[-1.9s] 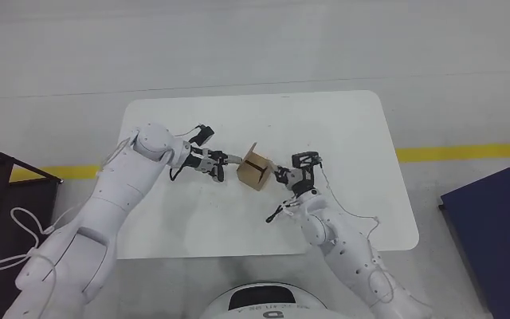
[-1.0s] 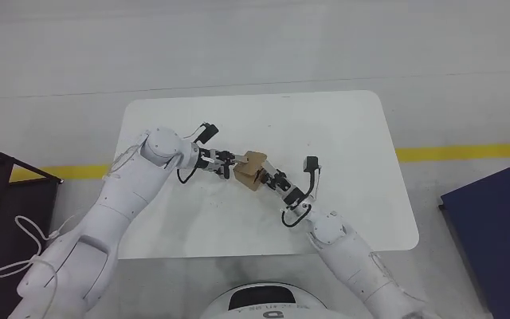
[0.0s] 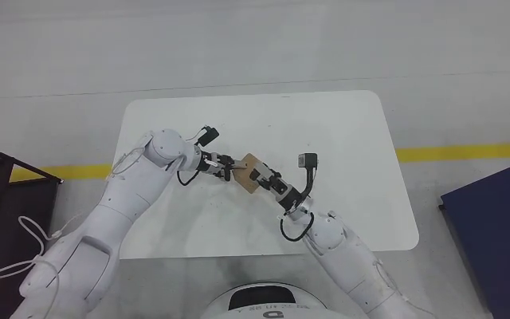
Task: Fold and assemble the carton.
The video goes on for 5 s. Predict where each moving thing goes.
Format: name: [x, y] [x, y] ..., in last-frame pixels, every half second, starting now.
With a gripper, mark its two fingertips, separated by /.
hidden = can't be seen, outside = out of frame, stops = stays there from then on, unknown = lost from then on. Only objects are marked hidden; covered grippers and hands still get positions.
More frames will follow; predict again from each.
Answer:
brown cardboard carton: [250, 173] [251, 174] [251, 175] [253, 177] [256, 180] [257, 180] [259, 181] [257, 181] [255, 180] [253, 180] [251, 181]
left gripper: [246, 165]/[235, 172] [244, 159]/[231, 168] [249, 144]/[239, 158] [250, 149]/[240, 165] [251, 162]/[242, 174] [253, 173]/[243, 179] [253, 178]/[244, 182] [253, 177]/[243, 181] [253, 177]/[243, 181] [253, 176]/[242, 180] [249, 167]/[239, 177]
right gripper: [256, 162]/[251, 175] [256, 155]/[253, 173] [252, 157]/[252, 175] [255, 158]/[256, 177] [263, 160]/[263, 177] [274, 162]/[271, 178] [277, 166]/[274, 180] [272, 166]/[271, 180] [268, 165]/[268, 180] [264, 165]/[265, 180] [256, 168]/[261, 182]

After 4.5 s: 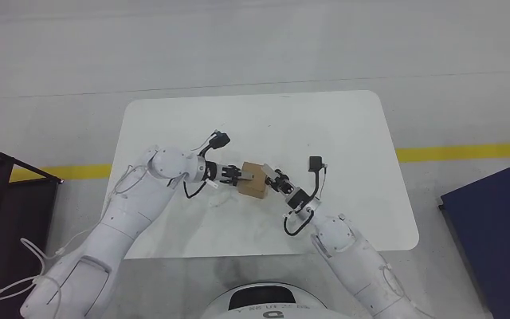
left gripper: [253, 176]/[242, 180] [249, 167]/[239, 177] [245, 157]/[236, 173] [243, 149]/[234, 170] stops
right gripper: [264, 165]/[265, 180] [256, 168]/[261, 182] [247, 171]/[256, 184] [241, 172]/[252, 185] [244, 165]/[255, 181] [255, 160]/[265, 171] [249, 169]/[262, 174] [247, 171]/[260, 173] [243, 174]/[257, 173] [247, 169]/[261, 171] [247, 164]/[257, 173]

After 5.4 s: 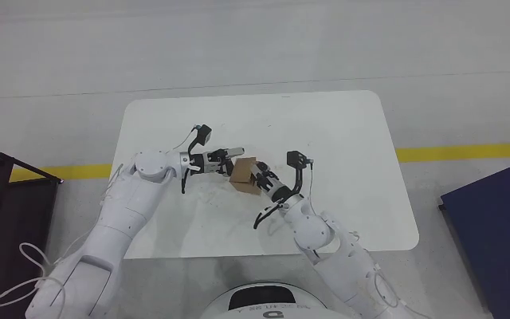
left gripper: [244, 150]/[235, 170] [243, 150]/[234, 170] [243, 152]/[234, 170] [235, 144]/[227, 163] [228, 160]/[217, 170] [237, 168]/[225, 173] [240, 168]/[228, 174] stops
right gripper: [251, 165]/[257, 171] [253, 167]/[257, 174] [252, 169]/[257, 175] [250, 166]/[257, 174] [266, 164]/[273, 177] [264, 167]/[271, 180] [260, 169]/[267, 182] [258, 171]/[265, 183] [257, 170]/[263, 182] stops

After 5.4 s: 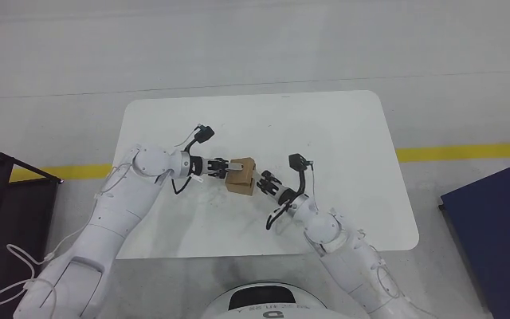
left gripper: [242, 167]/[229, 172] [243, 167]/[230, 173] [243, 170]/[230, 174] [243, 172]/[230, 176] [243, 173]/[230, 177] [243, 174]/[230, 178] [243, 175]/[230, 179] [199, 121]/[196, 143] [154, 108]/[167, 134] stops
right gripper: [252, 171]/[258, 182] [251, 172]/[258, 183] [252, 171]/[259, 182] [254, 170]/[261, 182] [251, 171]/[259, 182] [251, 173]/[257, 182] [252, 171]/[258, 182] [245, 163]/[246, 172] [233, 165]/[237, 170] [235, 165]/[237, 170] [242, 167]/[244, 173]

